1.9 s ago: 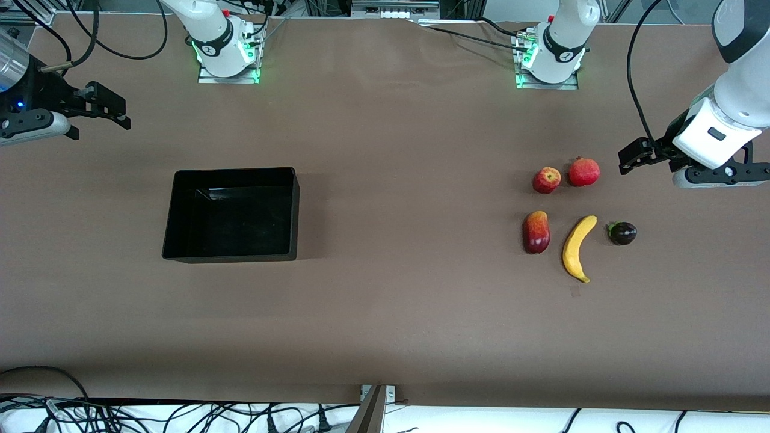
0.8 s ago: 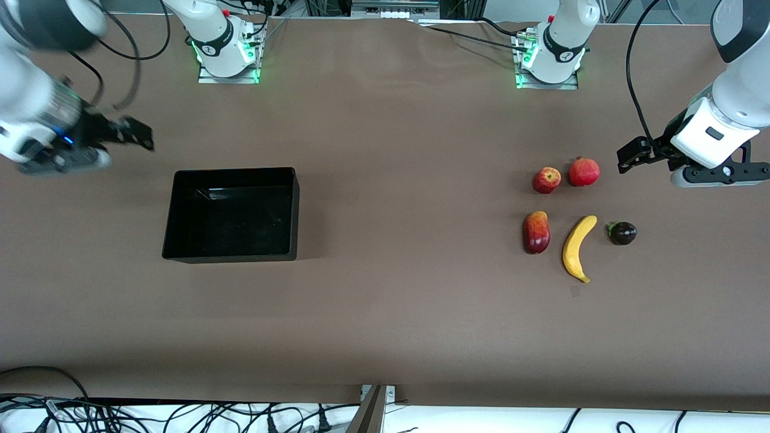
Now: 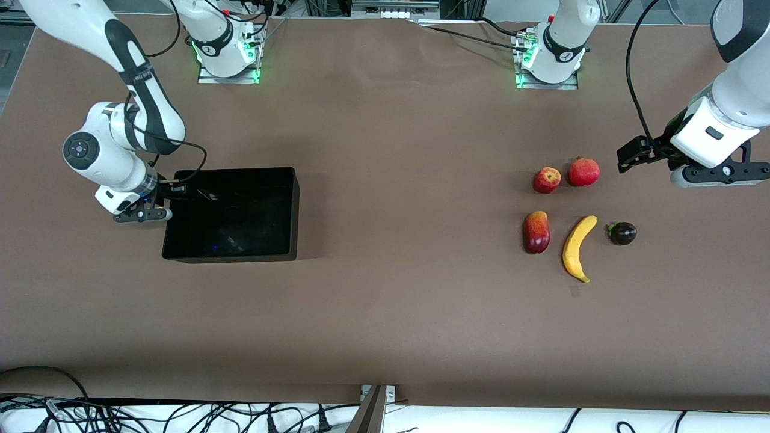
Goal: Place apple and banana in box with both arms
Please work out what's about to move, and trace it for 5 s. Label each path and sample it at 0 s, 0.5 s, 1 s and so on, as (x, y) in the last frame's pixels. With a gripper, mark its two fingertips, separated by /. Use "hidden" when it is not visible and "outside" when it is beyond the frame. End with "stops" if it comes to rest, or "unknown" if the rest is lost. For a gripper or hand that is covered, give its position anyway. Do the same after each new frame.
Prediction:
black box: (231, 215) (241, 213) (284, 211) (374, 207) (446, 210) (468, 212) stops
robot's left gripper: (621, 169)/(667, 167) (619, 168)/(665, 167) (619, 168)/(665, 167) (619, 168)/(664, 167) (618, 168)/(664, 166) (603, 171)/(645, 169) (574, 170)/(609, 178) (545, 167)/(575, 182) (534, 169)/(562, 185) (548, 181)/(567, 191) (567, 179)/(589, 189)
robot's right gripper: (161, 203)/(190, 201) (173, 208)/(182, 207) (209, 215)/(210, 214) (315, 205)/(316, 205) (393, 193)/(394, 193) (412, 193)/(413, 193) (411, 197)/(416, 197) (371, 207)/(399, 209) (229, 191)/(274, 189) (153, 127)/(200, 124) (106, 119)/(152, 113)

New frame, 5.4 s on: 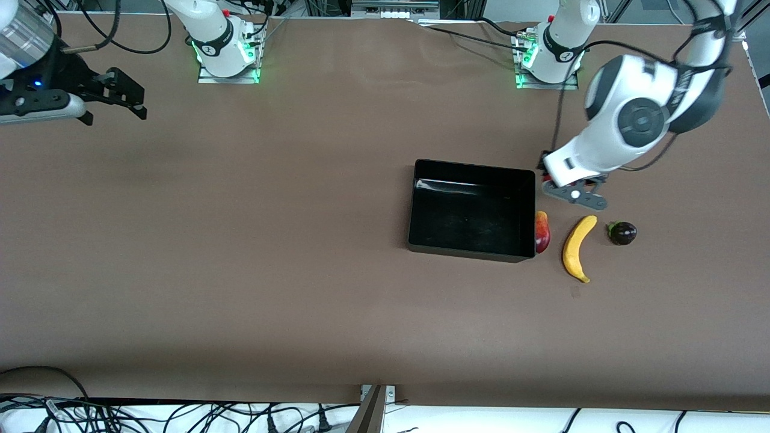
red apple: (553, 178) hidden hidden (492, 195) (492, 195) (492, 195) (492, 195) hidden hidden hidden (492, 195)
yellow banana: (577, 249) (577, 249) (577, 249) (577, 249) (577, 249) (582, 247) (586, 246) (528, 222) (474, 213) hidden (456, 215)
robot's left gripper: (545, 173)/(569, 181) (490, 194)/(512, 197) (480, 193)/(508, 197) (528, 207)/(564, 211) (570, 232)/(602, 247) (562, 232)/(582, 242) (577, 235)/(588, 240) (516, 210)/(528, 214) (456, 198)/(467, 201) (447, 206)/(459, 209) (481, 218)/(518, 221)

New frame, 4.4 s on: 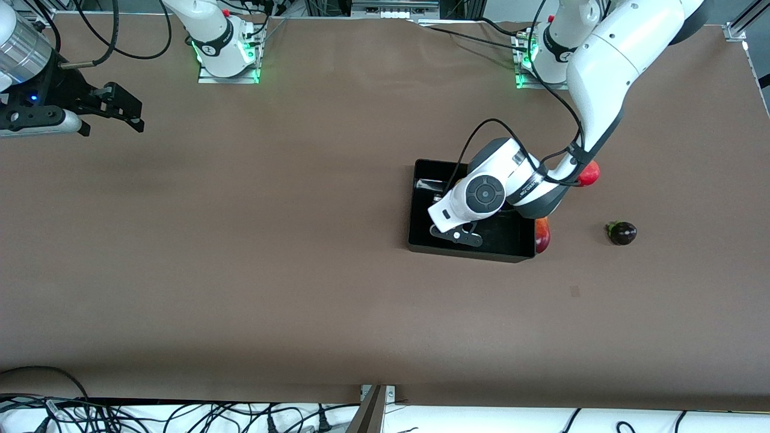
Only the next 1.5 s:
robot's left gripper: (447, 206)/(458, 208) (464, 216)/(497, 220) (547, 197)/(592, 200) (627, 158)/(674, 160)

